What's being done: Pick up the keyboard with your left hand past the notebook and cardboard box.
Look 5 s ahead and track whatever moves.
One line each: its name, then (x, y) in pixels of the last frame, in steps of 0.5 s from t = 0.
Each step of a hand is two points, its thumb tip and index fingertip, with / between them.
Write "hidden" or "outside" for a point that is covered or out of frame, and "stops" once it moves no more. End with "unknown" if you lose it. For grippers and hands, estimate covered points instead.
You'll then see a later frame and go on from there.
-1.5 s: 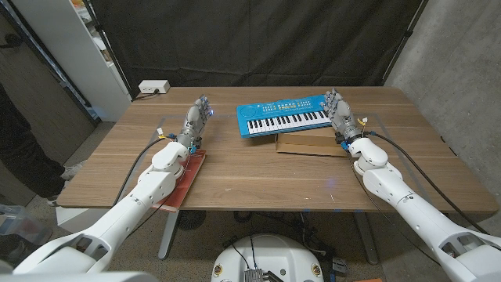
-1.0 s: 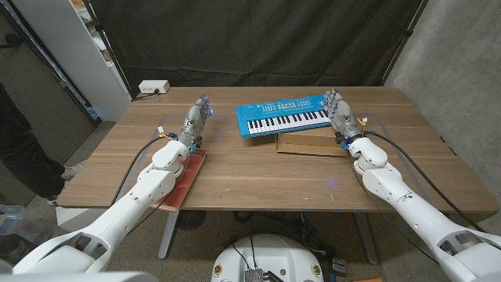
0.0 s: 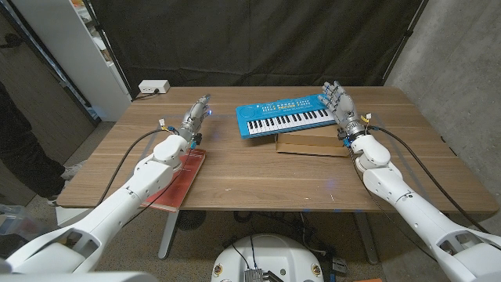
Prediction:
left robot hand: (209, 96)/(208, 99) (210, 94)/(209, 98) (210, 92)/(210, 97) (212, 90)/(211, 96) (213, 88)/(214, 94) (218, 88)/(218, 95) (221, 89)/(223, 98) (224, 91)/(227, 102) (225, 93)/(230, 105) (227, 94)/(233, 108) (231, 95)/(237, 110)
right robot hand: (319, 96)/(325, 84) (318, 94)/(323, 81) (317, 92)/(321, 79) (315, 89)/(319, 76) (312, 85)/(317, 73) (312, 83)/(316, 71) (313, 83)/(317, 70) stops

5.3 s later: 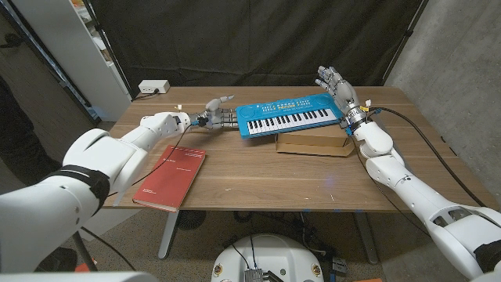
left robot hand: (234, 96)/(240, 110) (239, 100)/(243, 111) (245, 103)/(247, 112) (252, 105)/(250, 113) (257, 107)/(252, 113) (258, 107)/(253, 112) (258, 106)/(253, 111) (257, 105)/(252, 110) (256, 103)/(251, 106) (255, 100)/(250, 102) (253, 98)/(249, 99)
right robot hand: (316, 81)/(320, 68) (319, 81)/(323, 69) (321, 81)/(325, 69) (322, 83)/(326, 70) (323, 83)/(327, 70) (324, 82)/(328, 69) (323, 81)/(327, 68) (324, 81)/(328, 68) (325, 79)/(329, 67) stops

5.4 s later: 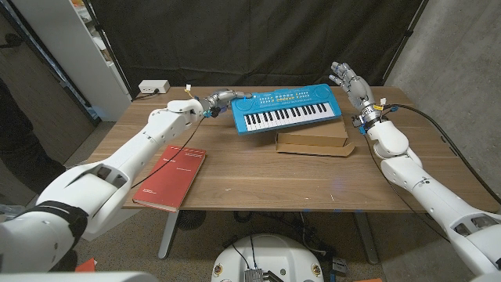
blue toy keyboard: (286, 108) (284, 104) (281, 101) (278, 96) (277, 90) (277, 84) (278, 79) (277, 76) (275, 73) (273, 71) (271, 69)
left robot hand: (252, 96)/(247, 96) (250, 92)/(245, 92) (249, 87)/(244, 87) (248, 81)/(242, 81) (247, 74)/(242, 73) (247, 67)/(243, 64) (247, 60)/(243, 56) (246, 57)/(241, 50) (243, 53)/(238, 46) (240, 50)/(235, 43) (236, 47)/(232, 40)
right robot hand: (330, 77)/(333, 64) (332, 77)/(336, 64) (335, 78)/(339, 65) (337, 78)/(341, 66) (339, 77)/(344, 65) (341, 77)/(346, 64) (342, 77)/(347, 64) (342, 77)/(346, 65) (343, 76)/(347, 64) (348, 75)/(353, 62) (355, 75)/(360, 62)

